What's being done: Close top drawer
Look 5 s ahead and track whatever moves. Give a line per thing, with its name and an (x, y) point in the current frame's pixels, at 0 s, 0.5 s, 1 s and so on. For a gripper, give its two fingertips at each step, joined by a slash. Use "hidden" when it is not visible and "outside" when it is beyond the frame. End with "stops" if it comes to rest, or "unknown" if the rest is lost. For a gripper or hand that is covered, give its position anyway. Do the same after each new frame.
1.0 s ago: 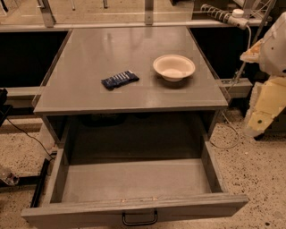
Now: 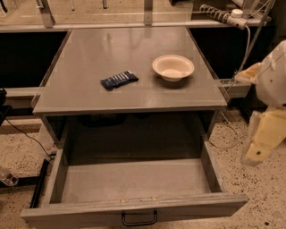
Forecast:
robot gripper with yellow fingers: (235, 78)/(246, 163) (235, 125)/(239, 181) (236, 155)/(239, 188) (239, 177)/(241, 190) (231, 196)/(233, 202) (217, 208)/(217, 214) (200, 212)/(201, 218) (195, 214)/(196, 219) (190, 212)/(190, 218) (189, 210)/(190, 220) (191, 208)/(192, 227)

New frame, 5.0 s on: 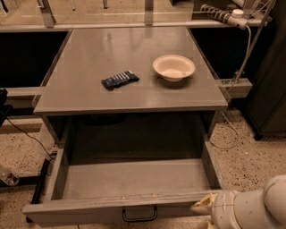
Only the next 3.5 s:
grey drawer with black handle: (136, 167) (135, 146) (134, 131) (134, 129) (134, 124) (133, 122) stops
robot gripper with yellow fingers: (191, 208)/(192, 227) (183, 178)/(184, 225) (169, 168)/(168, 198) (167, 156)/(167, 167) (170, 148)/(170, 152) (169, 147)/(170, 151) (171, 145)/(170, 159) (172, 144)/(170, 168)

